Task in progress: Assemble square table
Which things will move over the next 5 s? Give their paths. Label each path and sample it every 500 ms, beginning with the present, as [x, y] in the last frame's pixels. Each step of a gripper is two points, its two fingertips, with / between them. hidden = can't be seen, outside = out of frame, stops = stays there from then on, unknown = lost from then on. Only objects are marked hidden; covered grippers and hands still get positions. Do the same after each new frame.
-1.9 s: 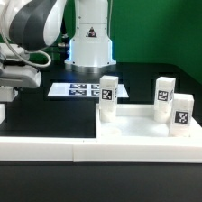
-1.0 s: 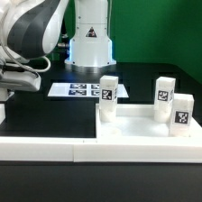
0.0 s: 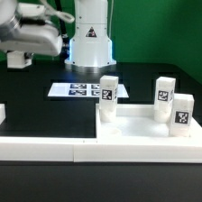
white table leg: [20, 60] [29, 52] [52, 39] [66, 44] [88, 46] [92, 47] [95, 59] [100, 76] [110, 77] [114, 74] [102, 75]
gripper: [14, 56]/[26, 57] [13, 56]/[26, 57] [49, 34]/[65, 38] [56, 41]/[72, 43] [82, 39]/[99, 39] [84, 41]/[102, 42] [89, 54]/[107, 55] [91, 72]/[110, 74] [103, 77]/[122, 79] [105, 68]/[124, 69] [92, 69]/[111, 70]

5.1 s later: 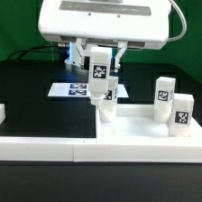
white table leg: [99, 75] [109, 94] [113, 103] [115, 110] [113, 112] stops
gripper: [90, 69]/[108, 70] [99, 86]/[117, 87] [104, 99]/[122, 100] [104, 107]/[122, 108] [104, 108]/[122, 109] [94, 107]/[133, 110] [93, 107]/[133, 110] [94, 96]/[134, 97] [92, 98]/[133, 99] [90, 99]/[130, 99] [93, 106]/[132, 106]

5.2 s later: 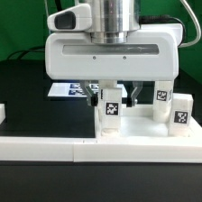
gripper: [95, 106]/[129, 106] [104, 105]/[121, 107] [108, 105]/[119, 110] [115, 106]/[115, 112] [116, 101]/[128, 110] [106, 103]/[137, 108] [95, 107]/[134, 108] [106, 107]/[122, 108] [109, 106]/[117, 111] [115, 106]/[112, 113] [104, 106]/[126, 114]

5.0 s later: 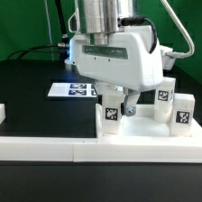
gripper: [104, 106]/[126, 114] [92, 106]/[130, 109] [95, 107]/[125, 107] [99, 106]/[114, 108] [105, 103]/[108, 109] [109, 103]/[105, 110] [105, 102]/[119, 113] [99, 106]/[131, 113] [102, 109]/[131, 113] [111, 109]/[123, 113] [116, 109]/[114, 116]

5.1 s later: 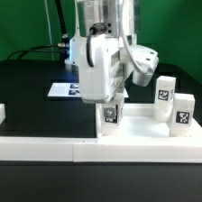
white square tabletop with legs: [149, 123] [149, 123] [149, 123] [149, 123] [149, 123] [149, 123] [149, 121] [149, 118] [148, 119] [146, 121] [146, 122]
gripper: [116, 109]/[113, 116] [120, 107]/[111, 118] [113, 109]/[125, 121] [103, 110]/[133, 119] [103, 111]/[136, 119] [111, 113]/[121, 118] [115, 113]/[116, 119] [118, 113]/[111, 120] [116, 112]/[107, 119] [120, 108]/[102, 123] [136, 77]/[120, 89]

